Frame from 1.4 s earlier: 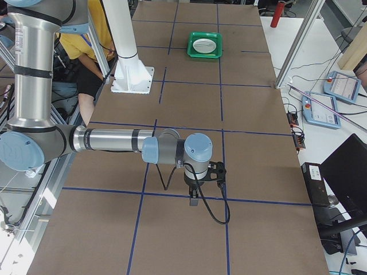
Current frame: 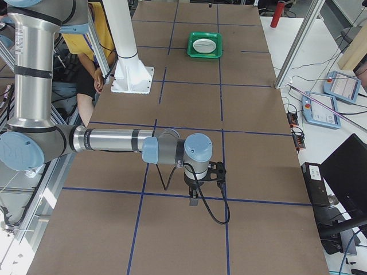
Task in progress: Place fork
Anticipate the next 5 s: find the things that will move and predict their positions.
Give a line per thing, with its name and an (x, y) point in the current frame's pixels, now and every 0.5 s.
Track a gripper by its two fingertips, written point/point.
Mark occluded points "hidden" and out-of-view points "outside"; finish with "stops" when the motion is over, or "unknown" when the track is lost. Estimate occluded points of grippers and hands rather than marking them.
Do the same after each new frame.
pale plastic fork: (204, 45) (204, 45) (204, 45) (204, 45) (204, 45) (204, 44) (205, 40) (206, 35) stops
right gripper: (210, 7)/(210, 6) (208, 20)/(208, 18) (206, 33)/(206, 30) (204, 45)/(204, 43) (203, 46)/(203, 44) (203, 45)/(203, 44) (204, 40)/(204, 39) (205, 36)/(205, 35) stops

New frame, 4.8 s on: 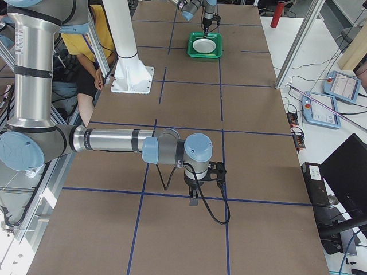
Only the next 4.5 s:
right gripper: (205, 38)/(205, 36) (208, 34)/(208, 32) (212, 27)/(212, 25) (216, 13)/(216, 11) outside outside outside outside outside outside

